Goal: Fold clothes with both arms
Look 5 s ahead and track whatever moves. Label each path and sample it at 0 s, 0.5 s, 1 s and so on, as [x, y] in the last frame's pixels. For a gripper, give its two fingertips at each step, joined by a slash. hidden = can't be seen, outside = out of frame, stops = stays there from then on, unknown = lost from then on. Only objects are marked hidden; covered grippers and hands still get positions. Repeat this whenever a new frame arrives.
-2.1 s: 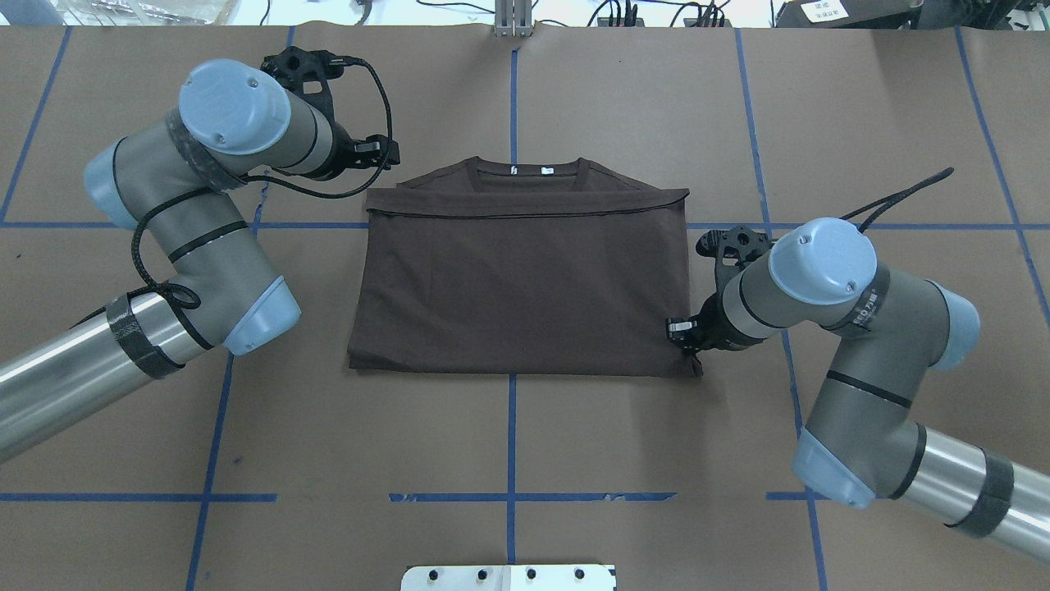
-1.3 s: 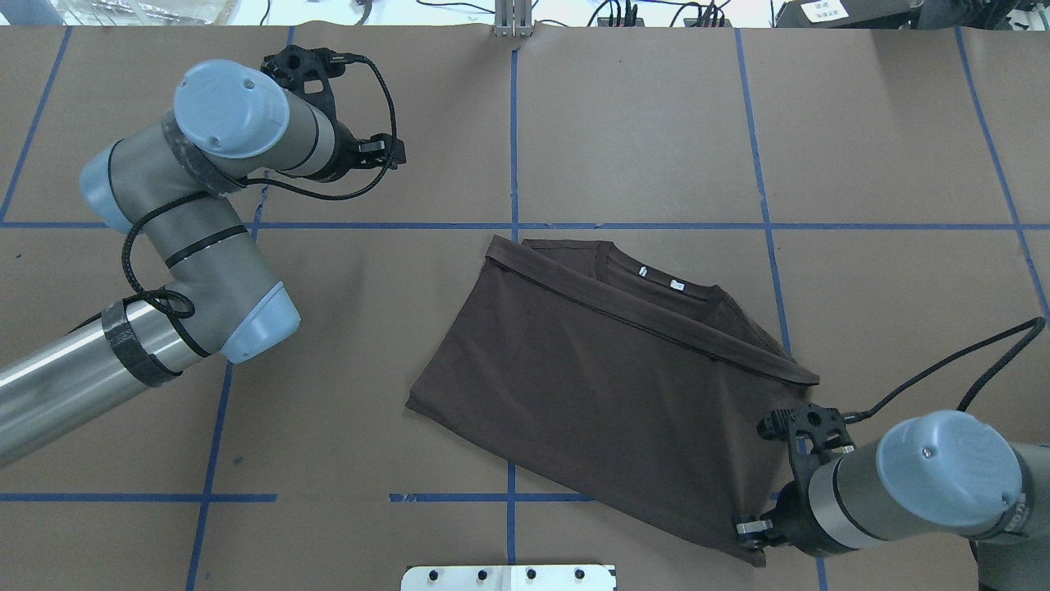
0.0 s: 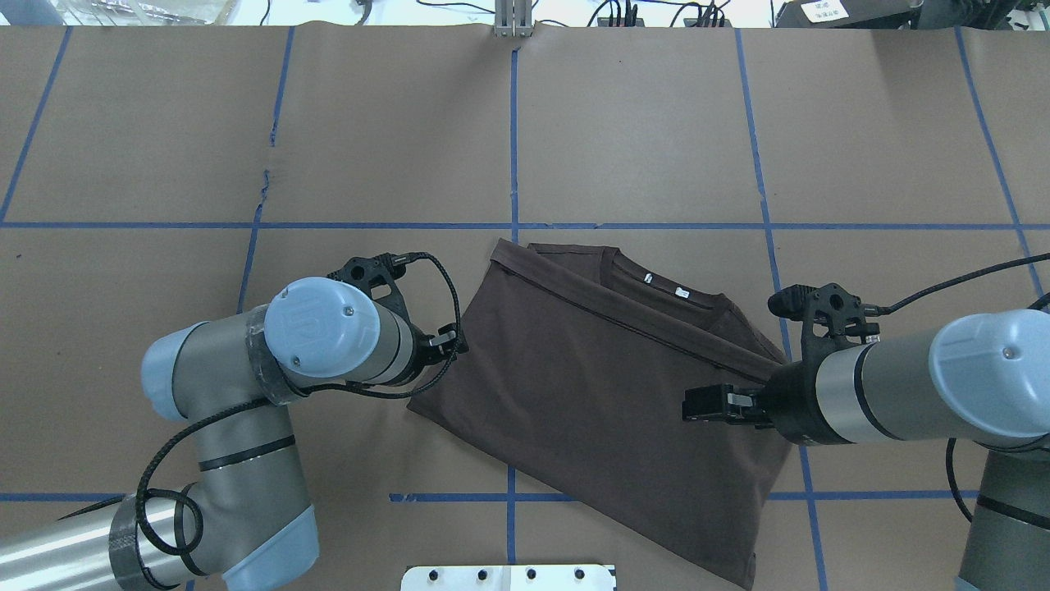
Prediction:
dark brown t-shirt: [609, 396] [609, 396] [608, 396] [604, 394] [586, 382] [546, 339] [519, 293] [521, 285] stops
robot's left gripper: [401, 371]/[452, 353] [403, 397]/[450, 379] [418, 408]/[440, 400] [429, 409]/[432, 408] [406, 349]/[409, 348] [386, 237]/[389, 236] [412, 162]/[415, 162] [430, 145]/[434, 145] [407, 130]/[455, 126] [344, 163]/[402, 167] [297, 207]/[359, 214]
robot's right gripper: [685, 412]/[751, 420] [683, 406]/[749, 414] [683, 406]/[749, 415] [684, 406]/[749, 415] [684, 405]/[750, 414] [685, 399]/[750, 408] [666, 383]/[731, 393] [664, 375]/[728, 386] [671, 359]/[736, 366] [639, 331]/[705, 327] [596, 343]/[659, 335]

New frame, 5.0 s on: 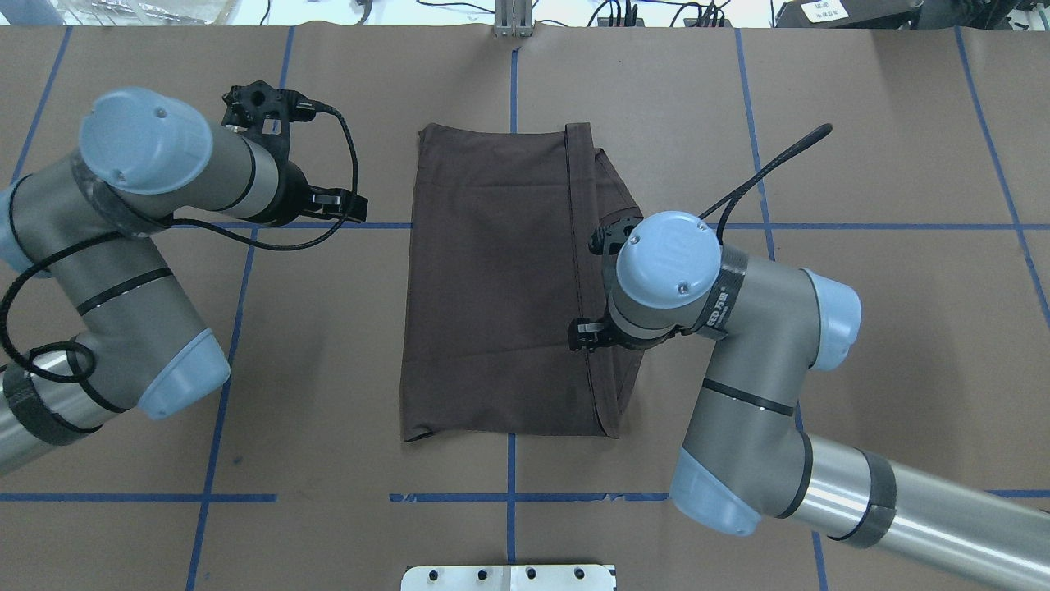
robot's left gripper: [296, 207]/[359, 214] [290, 216]/[353, 223] [290, 217]/[354, 223] [290, 218]/[354, 223] [294, 220]/[358, 224] [295, 220]/[359, 224] [296, 220]/[359, 224] [301, 225]/[364, 227] stops
robot's right gripper: [595, 344]/[658, 336] [579, 380]/[640, 369] [589, 389]/[650, 377] [589, 391]/[649, 379] [592, 392]/[653, 380] [600, 392]/[660, 380] [612, 384]/[673, 373] [660, 379]/[721, 367] [639, 360]/[701, 345] [593, 378]/[653, 361] [597, 393]/[656, 377]

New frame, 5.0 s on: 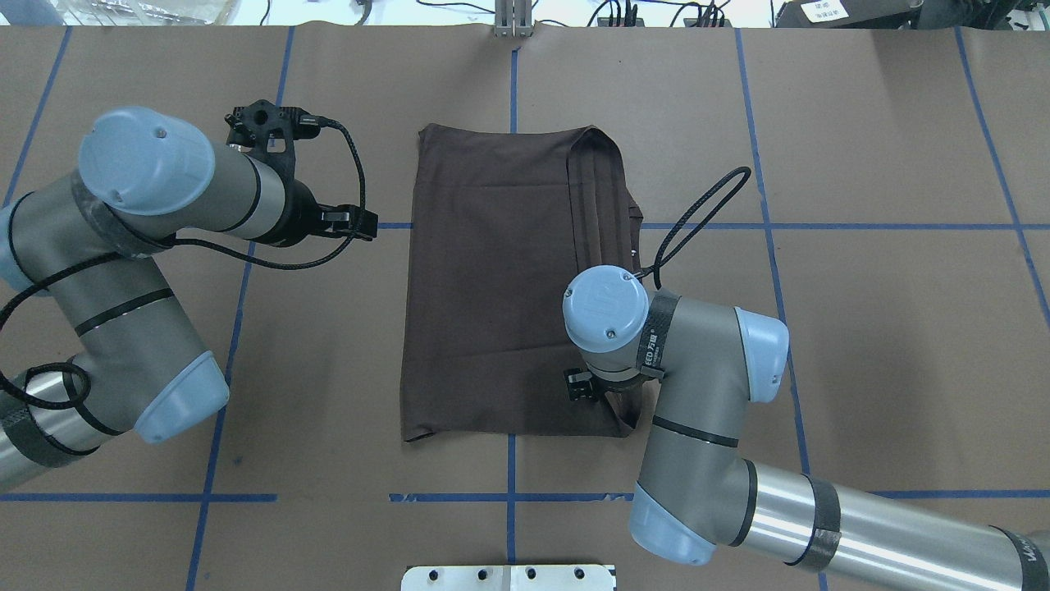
robot's left gripper: [306, 230]/[369, 233] [306, 230]/[369, 233] [306, 230]/[369, 233] [306, 230]/[369, 233] [309, 237]/[372, 236] [326, 309]/[387, 295] [371, 428]/[428, 400] [393, 462]/[445, 435] [394, 445]/[443, 418] [396, 439]/[444, 413] [400, 435]/[444, 411]
robot's right gripper: [597, 393]/[656, 377] [603, 390]/[663, 375] [616, 379]/[676, 365] [670, 354]/[732, 341] [625, 315]/[690, 304] [601, 306]/[666, 298] [596, 303]/[664, 299] [599, 298]/[667, 294] stops

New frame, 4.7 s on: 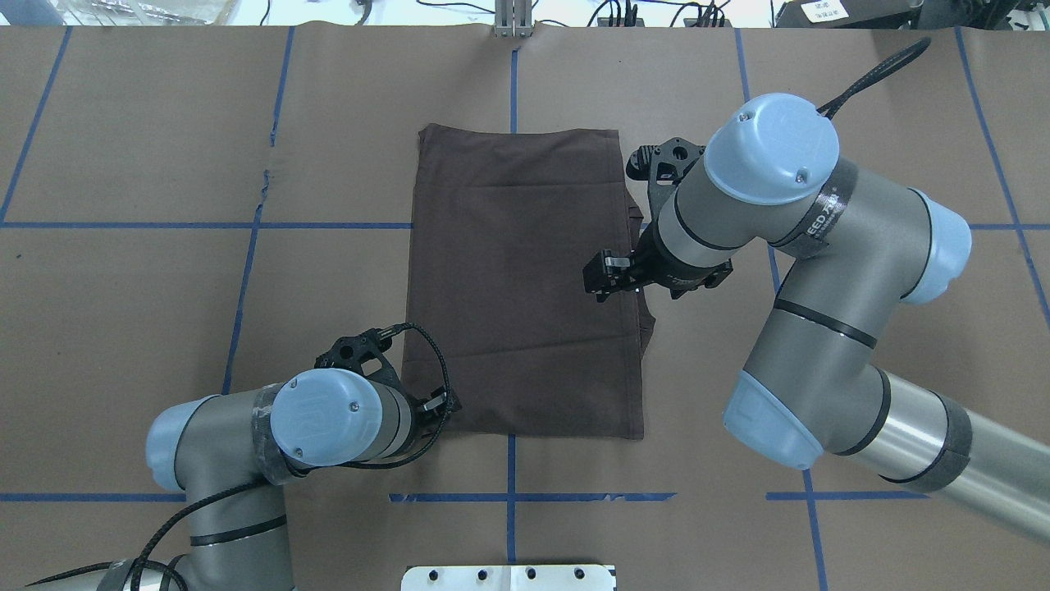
robot's left gripper: [398, 438]/[445, 412] [405, 432]/[440, 413] [413, 428]/[434, 417] [422, 421]/[423, 420] [418, 410]/[420, 409] stops
robot's right gripper: [601, 295]/[669, 292] [602, 295]/[669, 293] [602, 295]/[670, 292] [603, 295]/[671, 293] [602, 304]/[671, 319] [594, 356]/[656, 385] [588, 398]/[645, 429] [585, 397]/[641, 426] [588, 400]/[644, 429] stops

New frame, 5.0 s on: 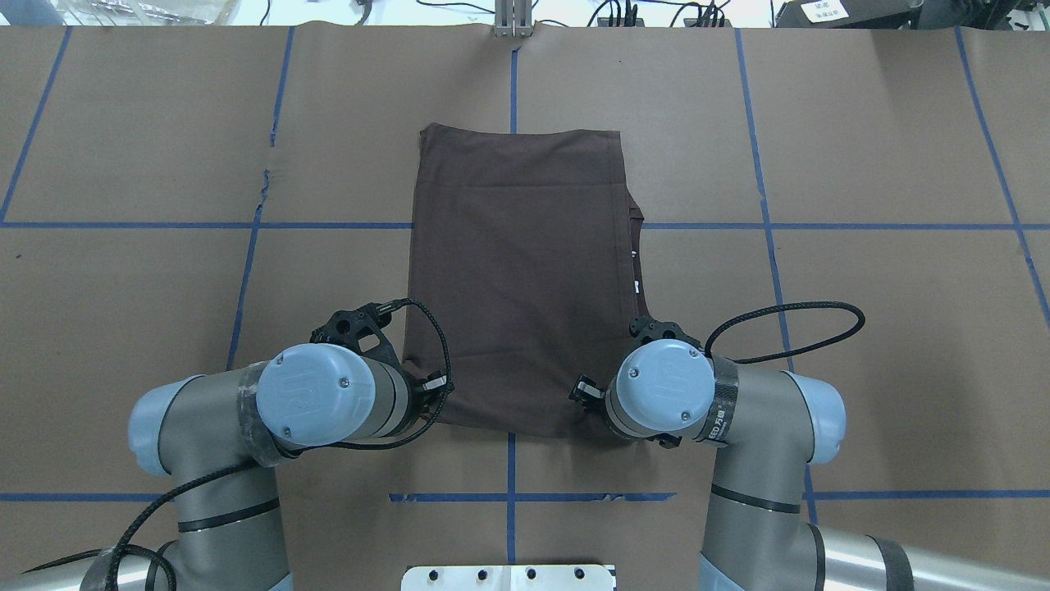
dark brown t-shirt: [523, 282] [523, 282] [523, 282] [523, 280] [518, 291] [508, 334] [505, 322] [507, 296] [508, 284] [509, 262] [510, 252]
robot's left gripper: [422, 404]/[423, 404] [421, 404]/[423, 403] [422, 404]/[423, 403] [422, 402]/[423, 402] [410, 410]/[411, 409] [408, 475]/[410, 475] [408, 462]/[410, 461] [394, 347]/[395, 347] [406, 279]/[408, 278] [417, 224]/[419, 223] [348, 141]/[386, 131]
robot's right gripper: [592, 406]/[641, 431] [595, 407]/[628, 424] [590, 406]/[607, 415] [594, 402]/[597, 403] [594, 406]/[597, 408] [593, 446]/[596, 447] [589, 394]/[593, 396] [566, 303]/[569, 305] [554, 257]/[557, 259] [552, 212]/[555, 213] [570, 134]/[603, 151]

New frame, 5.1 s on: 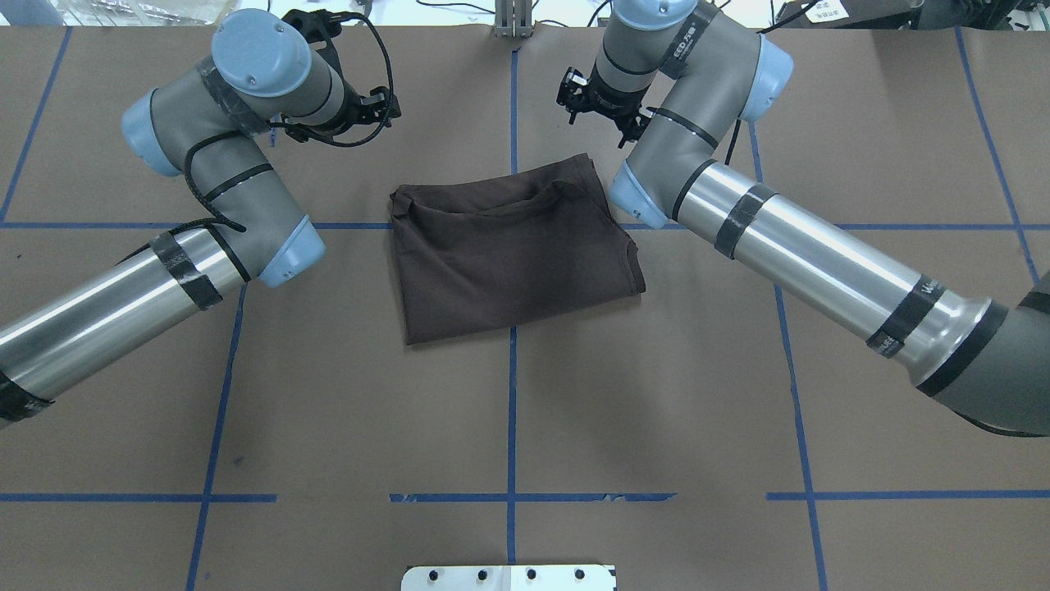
robot's left gripper: [336, 135]/[384, 123] [286, 137]/[344, 130] [95, 136]/[157, 151] outside outside outside outside outside outside outside outside
robot's right gripper: [578, 121]/[620, 141] [662, 83]/[717, 99] [849, 114]/[911, 115] [1038, 186]/outside outside outside outside outside outside stops

